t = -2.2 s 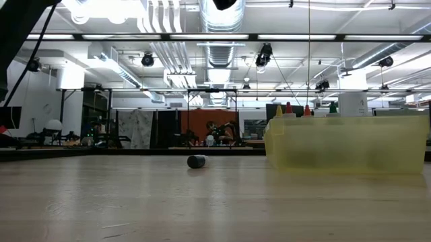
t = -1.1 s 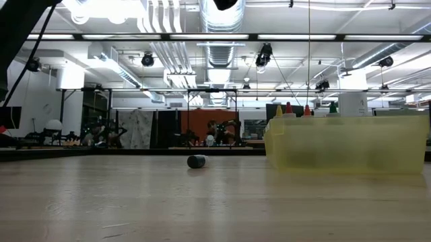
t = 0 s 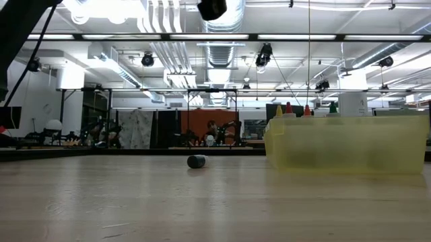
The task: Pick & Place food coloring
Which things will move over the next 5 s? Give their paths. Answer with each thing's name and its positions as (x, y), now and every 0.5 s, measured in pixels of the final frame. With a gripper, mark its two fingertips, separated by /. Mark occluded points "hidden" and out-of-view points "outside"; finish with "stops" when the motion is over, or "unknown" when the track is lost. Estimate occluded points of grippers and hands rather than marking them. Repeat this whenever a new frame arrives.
dark food coloring bottle with pale cap: hidden (284, 15) (323, 42) (349, 64) (365, 96) (367, 105) (368, 115) (365, 123) (360, 127) (357, 134) hidden
robot's left gripper: outside (221, 6)/outside (218, 8)/outside (216, 17)/outside (217, 21)/(213, 4) (218, 21)/(214, 4) (220, 21)/(217, 3) stops
robot's right gripper: outside (282, 14)/(279, 16) (325, 37)/(322, 39) (354, 61)/(351, 63) (362, 90)/(358, 92) (363, 103)/(361, 105) (360, 99)/(361, 101) (363, 118)/(365, 119) (352, 120)/(355, 121) (354, 124)/(356, 125) (354, 138)/(356, 138)

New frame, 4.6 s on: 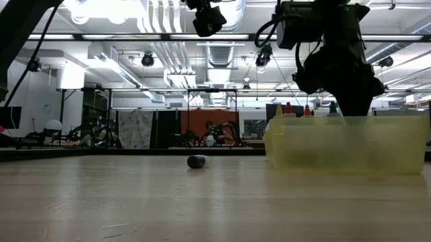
robot's left gripper: (222, 20)/(219, 3) (222, 21)/(219, 4) (222, 21)/(219, 4) (222, 21)/(219, 4) (222, 22)/(219, 5) (221, 23)/(218, 6) (208, 17)/(205, 1) (182, 20)/(182, 5) (169, 46)/(179, 34) (166, 67)/(180, 56) (179, 85)/(193, 75)
robot's right gripper: (354, 127)/(356, 128) (354, 139)/(356, 139) (351, 144)/(353, 144) (351, 144)/(354, 144) (348, 144)/(354, 144) (338, 119)/(346, 121) (308, 73)/(312, 80) (300, 72)/(303, 78) (294, 67)/(297, 73) (308, 45)/(310, 54) outside

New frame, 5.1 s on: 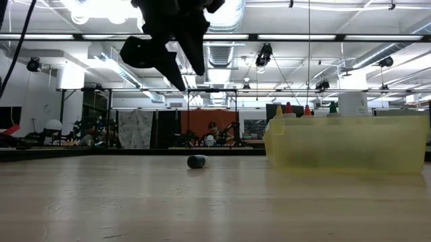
dark food coloring bottle with label: (198, 161) (198, 161) (198, 161) (198, 161) (197, 161) (197, 161) (236, 80) (267, 16) hidden hidden hidden
robot's left gripper: (182, 87)/(198, 77) (186, 117)/(205, 114) (184, 138)/(203, 136) (184, 151)/(203, 150) (181, 165)/(200, 165) (190, 164)/(196, 164) (219, 128)/(225, 126) (269, 1)/outside outside outside outside

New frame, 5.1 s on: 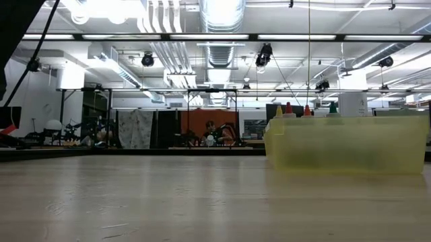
dark food coloring bottle with label: hidden hidden hidden hidden hidden hidden hidden (341, 59) (344, 83) (347, 107) (350, 128)
robot's left gripper: outside outside outside outside outside outside outside outside (189, 9)/outside stops
robot's right gripper: outside outside outside outside outside outside (336, 18)/(334, 22) (339, 57)/(337, 60) (335, 103)/(334, 105) (343, 125)/(342, 126) (347, 135)/(346, 136)

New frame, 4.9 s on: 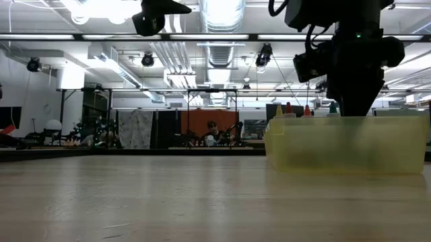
dark food coloring bottle with label: (350, 126) (348, 134) (347, 142) (346, 147) (345, 151) hidden hidden hidden hidden hidden hidden
robot's left gripper: (189, 9)/outside (190, 8)/outside (190, 11)/outside (190, 10)/outside (190, 10)/outside (190, 11)/outside (190, 9)/outside (191, 2)/(191, 2) (191, 6)/(191, 6) outside outside
robot's right gripper: (349, 135)/(348, 135) (343, 142)/(342, 143) (335, 143)/(335, 143) (339, 152)/(338, 153) (342, 153)/(340, 154) (340, 125)/(338, 129) (317, 83)/(316, 89) (299, 64)/(299, 64) (291, 63)/(291, 63) (269, 11)/(269, 12) (304, 13)/(304, 13)

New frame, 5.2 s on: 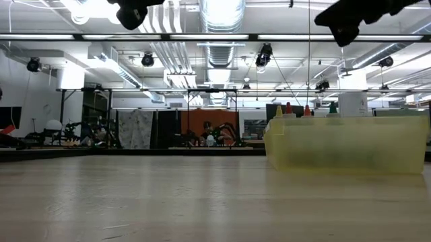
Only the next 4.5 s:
robot's left gripper: (164, 0)/(164, 0) (139, 9)/(139, 9) (118, 14)/(118, 14) (108, 19)/(108, 19) (99, 26)/(99, 26) (100, 44)/(100, 44) (103, 52)/(103, 52) stops
robot's right gripper: (314, 21)/(314, 21) (329, 29)/(328, 29) (340, 29)/(339, 29) (346, 38)/(346, 38) (349, 45)/(349, 45) (349, 51)/(349, 51) (350, 61)/(349, 61) stops

